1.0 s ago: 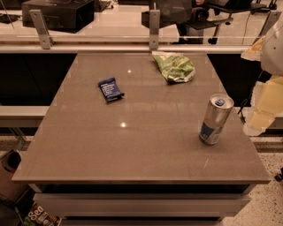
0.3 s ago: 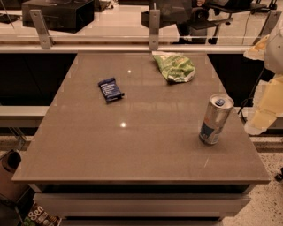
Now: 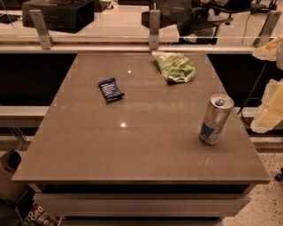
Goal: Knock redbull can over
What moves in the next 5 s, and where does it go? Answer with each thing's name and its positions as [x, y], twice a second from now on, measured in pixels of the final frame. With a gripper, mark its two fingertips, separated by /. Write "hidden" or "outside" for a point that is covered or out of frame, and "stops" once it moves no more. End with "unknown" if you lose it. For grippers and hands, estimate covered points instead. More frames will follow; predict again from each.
silver and blue Red Bull can: [216, 119] [216, 119] [216, 119] [216, 119] [216, 119] [216, 119] [216, 119] [215, 117] [214, 116] [214, 112] [213, 112]
robot gripper with yellow fingers: [253, 54]/[253, 128] [261, 56]/[258, 126] [260, 60]/[255, 126] [249, 66]/[242, 127] [236, 74]/[230, 131] [229, 81]/[227, 137] [226, 85]/[226, 139] [221, 95]/[220, 132] [217, 104]/[214, 124] [216, 103]/[212, 120] [215, 103]/[211, 120]

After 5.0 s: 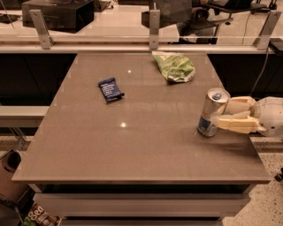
silver and blue Red Bull can: [213, 112] [212, 111] [213, 107] [217, 104] [220, 104] [224, 105] [224, 108] [221, 116] [216, 123] [206, 124] [206, 123]
robot gripper with yellow fingers: [215, 103]/[211, 120] [214, 102]/[210, 119] [214, 99]/[212, 115] [217, 96]/[214, 111] [219, 96]/[217, 111] [221, 96]/[219, 110] [220, 99]/[218, 113] [216, 107]/[214, 121] [209, 114]/[207, 128] [199, 114]/[197, 128] [199, 114]/[196, 128]

